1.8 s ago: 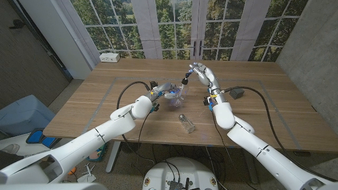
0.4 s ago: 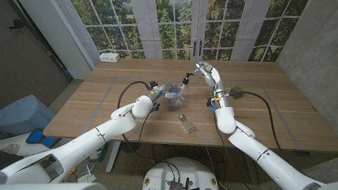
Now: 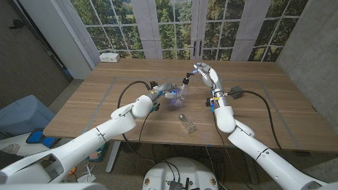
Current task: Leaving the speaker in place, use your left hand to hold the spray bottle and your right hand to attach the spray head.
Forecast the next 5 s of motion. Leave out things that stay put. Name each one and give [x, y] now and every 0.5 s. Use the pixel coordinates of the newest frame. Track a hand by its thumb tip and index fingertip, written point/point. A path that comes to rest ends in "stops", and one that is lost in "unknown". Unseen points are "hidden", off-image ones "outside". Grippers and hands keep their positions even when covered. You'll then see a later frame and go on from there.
right robot hand: [194, 65]/[193, 72] [192, 66]/[191, 72] [194, 65]/[193, 75] [193, 65]/[192, 78] [191, 66]/[189, 76] [187, 68]/[186, 73] [187, 68]/[186, 72] [189, 66]/[189, 71] [191, 65]/[191, 72] [192, 65]/[193, 73] [193, 64]/[195, 75]

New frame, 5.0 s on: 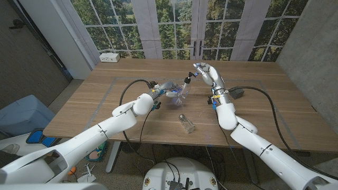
right robot hand: [193, 64]/[195, 75] [192, 64]/[192, 78] [189, 65]/[189, 75] [187, 65]/[186, 72] [189, 65]/[188, 72] [191, 65]/[191, 72] [192, 64]/[192, 73] [194, 64]/[194, 75] [190, 66]/[190, 76] [187, 66]/[187, 73] [187, 65]/[187, 72]

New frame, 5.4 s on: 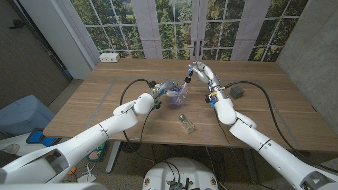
black pump spray head: [189, 78] [189, 78] [189, 78] [189, 78] [188, 78] [188, 78] [188, 78] [187, 77] [184, 77] [180, 76] [177, 77]
right robot hand: [189, 65]/[189, 71] [194, 65]/[194, 72] [196, 64]/[198, 75] [194, 64]/[195, 76] [189, 66]/[189, 75] [187, 66]/[188, 68] [186, 65]/[188, 61] [187, 64]/[189, 56] [190, 63]/[191, 56] [193, 62]/[194, 57] [196, 62]/[196, 58]

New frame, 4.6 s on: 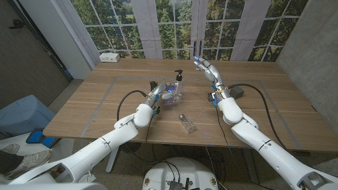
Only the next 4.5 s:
left robot hand: [174, 94]/[172, 84] [173, 95]/[172, 85] [173, 95]/[173, 87] [173, 96]/[172, 87] [174, 96]/[172, 86] [177, 91]/[172, 81] [179, 85]/[172, 75] [171, 79]/[166, 76] [162, 74]/[160, 77] [156, 69]/[155, 78]
right robot hand: [194, 62]/[195, 58] [196, 62]/[196, 58] [197, 62]/[197, 59] [197, 62]/[197, 59] [197, 62]/[197, 59] [197, 63]/[197, 60] [198, 64]/[196, 61] [199, 65]/[198, 62] [201, 67]/[199, 63] [202, 68]/[200, 64]

